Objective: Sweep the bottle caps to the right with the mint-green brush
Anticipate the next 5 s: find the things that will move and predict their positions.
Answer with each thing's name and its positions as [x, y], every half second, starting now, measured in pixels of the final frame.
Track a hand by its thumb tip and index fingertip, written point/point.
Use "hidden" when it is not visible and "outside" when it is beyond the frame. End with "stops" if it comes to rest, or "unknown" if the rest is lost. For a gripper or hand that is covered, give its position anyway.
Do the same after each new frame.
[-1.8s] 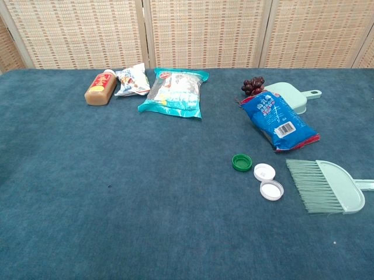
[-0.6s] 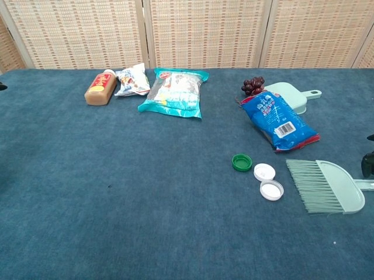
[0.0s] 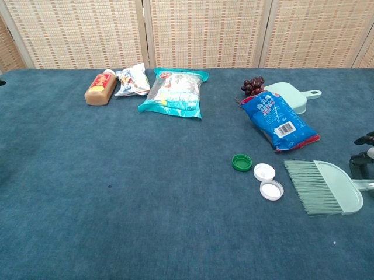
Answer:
mint-green brush: [329, 187] [342, 172] [349, 158] [328, 152] [261, 162] [229, 163] [246, 162] [287, 169] [330, 173] [354, 171] hidden
green bottle cap: [242, 163] [242, 163] [242, 163] [242, 163] hidden [242, 163] hidden hidden [294, 156] [304, 153] [304, 153]
translucent white bottle cap: [272, 190] [272, 190] [272, 190] [272, 190] [272, 190] [272, 190] [272, 190] hidden hidden [324, 186] [312, 181]
left robot hand: [0, 129]/[5, 83] [0, 130]/[5, 85] [0, 132]/[6, 86] [0, 133]/[6, 87] [0, 133]/[5, 87] [0, 132]/[5, 86] [0, 133]/[5, 87] [0, 138]/[11, 91] [0, 142]/[17, 95] [0, 146]/[23, 99] [0, 150]/[26, 103]
right robot hand: [373, 191]/[359, 180] outside outside outside [300, 146]/[285, 135] [264, 144]/[247, 135] [281, 143]/[265, 135] [322, 150]/[305, 141] [359, 153]/[346, 144] [373, 152]/[369, 142] outside

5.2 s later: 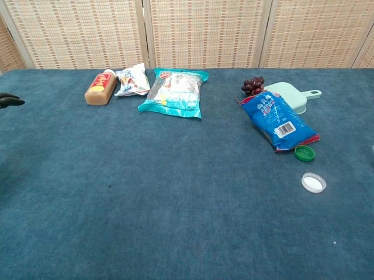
mint-green brush: [373, 137] [348, 137] [296, 167] [304, 173] [341, 170] [373, 163] [373, 143] [324, 149] [314, 153] [327, 153] [357, 150]
right robot hand: outside [373, 114]/[373, 105] [340, 141]/[319, 132] [344, 149]/[325, 141] [373, 149]/[359, 140] outside outside [348, 128]/[327, 120] [356, 130]/[336, 121] [368, 130]/[346, 122] outside

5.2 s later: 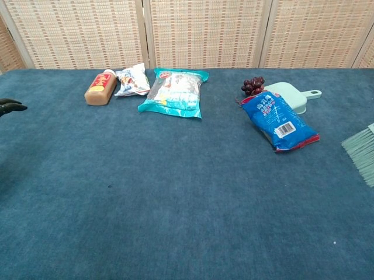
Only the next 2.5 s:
mint-green brush: [373, 149] hidden [366, 138] [332, 179] [336, 194] [342, 199]
right robot hand: outside outside outside [373, 166]/[351, 148] [373, 188]/[334, 149] outside

